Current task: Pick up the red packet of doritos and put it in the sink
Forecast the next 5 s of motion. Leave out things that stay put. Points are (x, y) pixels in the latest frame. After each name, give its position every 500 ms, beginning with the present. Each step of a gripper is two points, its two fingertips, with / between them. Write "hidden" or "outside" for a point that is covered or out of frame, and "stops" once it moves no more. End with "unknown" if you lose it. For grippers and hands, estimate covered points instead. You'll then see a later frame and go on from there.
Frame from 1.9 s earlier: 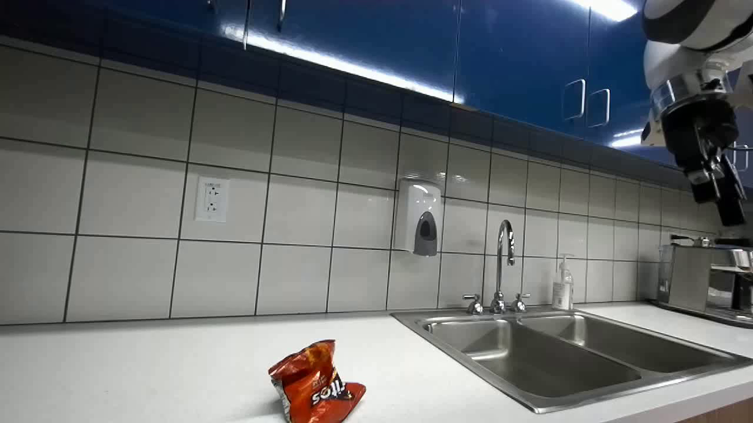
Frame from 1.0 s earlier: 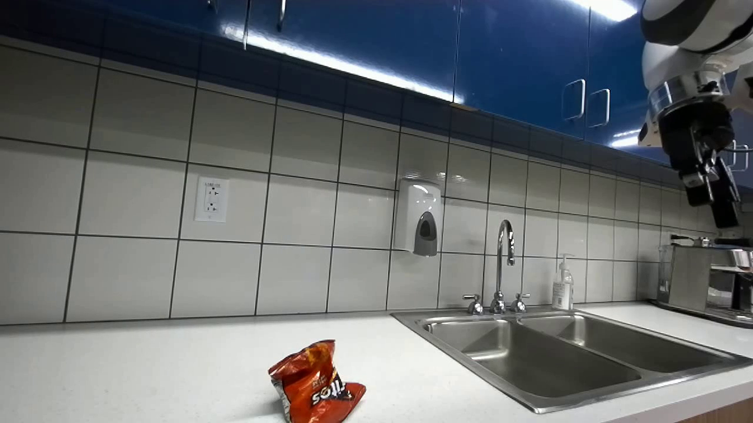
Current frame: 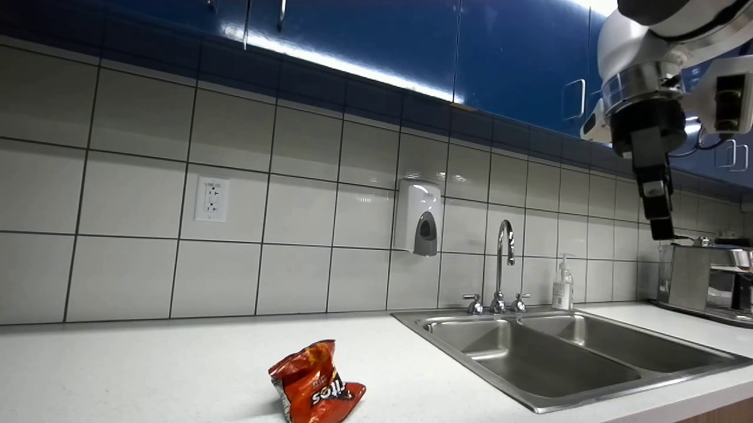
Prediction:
gripper: (660, 239)/(660, 221) (615, 240)/(624, 219) (569, 248)/(575, 231) (522, 270)/(514, 263) (480, 306)/(455, 313) (451, 323)/(416, 333) (424, 322)/(383, 331) (399, 333)/(355, 344) (385, 343)/(337, 358) (374, 354)/(326, 370) (362, 356)/(312, 371)

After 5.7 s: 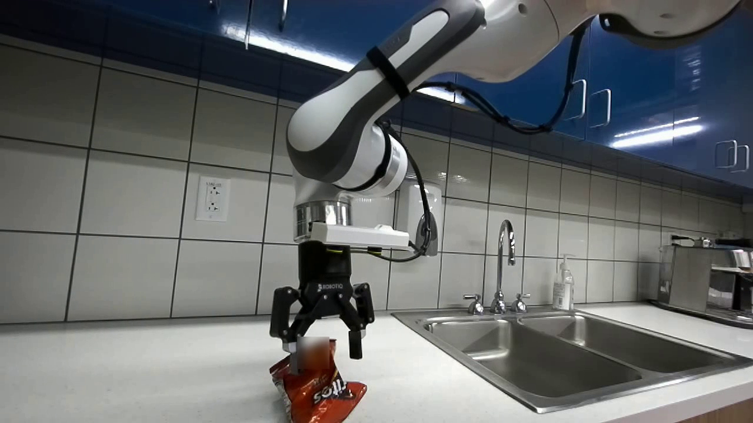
red Doritos packet: (315, 384) (315, 384) (315, 384) (315, 384) (315, 384) (315, 384) (321, 387) (327, 391) (330, 393) (320, 387) (315, 363)
gripper: (354, 357)/(302, 372) (357, 356)/(305, 371) (361, 357)/(308, 372) (361, 357)/(308, 373) (378, 365)/(331, 389) (372, 353)/(329, 381) (364, 355)/(321, 383) (354, 374)/(336, 387) (346, 386)/(345, 387) (336, 382)/(336, 382) (327, 353)/(327, 353)

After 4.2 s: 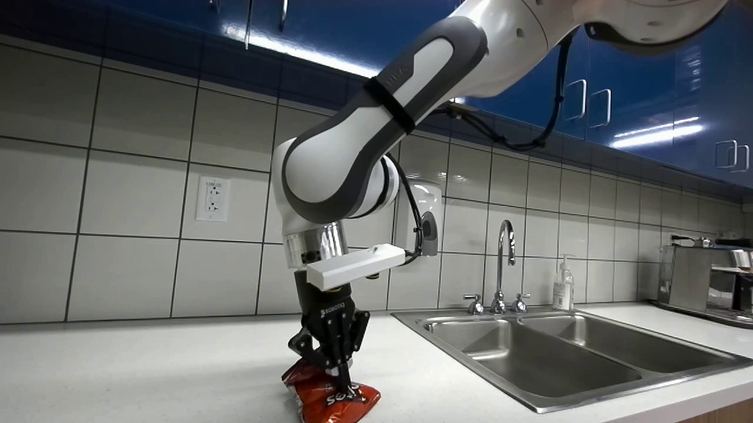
red Doritos packet: (328, 392) (315, 384) (316, 347) (334, 321) (364, 307) (401, 307) (430, 306) (456, 308) (477, 315) (496, 325) (507, 349)
gripper: (344, 387)/(344, 387) (330, 373)/(329, 373) (329, 337)/(328, 337) (341, 308)/(341, 308) (375, 298)/(375, 298) (412, 300)/(411, 300) (445, 299)/(444, 299) (463, 301)/(463, 302) (486, 307)/(486, 307) (504, 320)/(504, 320) (523, 344)/(522, 344)

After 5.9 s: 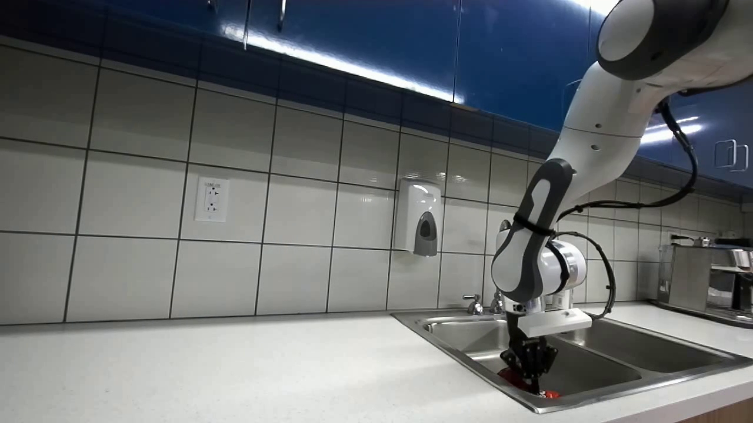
red Doritos packet: (526, 389) hidden hidden hidden (515, 389) (511, 387) stops
gripper: (534, 393)/(534, 393) (532, 405)/(532, 405) (526, 406)/(526, 406) (524, 402)/(518, 404) (529, 393)/(505, 399) (529, 382)/(499, 390) (524, 367)/(494, 374) (513, 342)/(483, 348) (507, 314)/(478, 321) (502, 296)/(472, 303) (502, 276)/(471, 282)

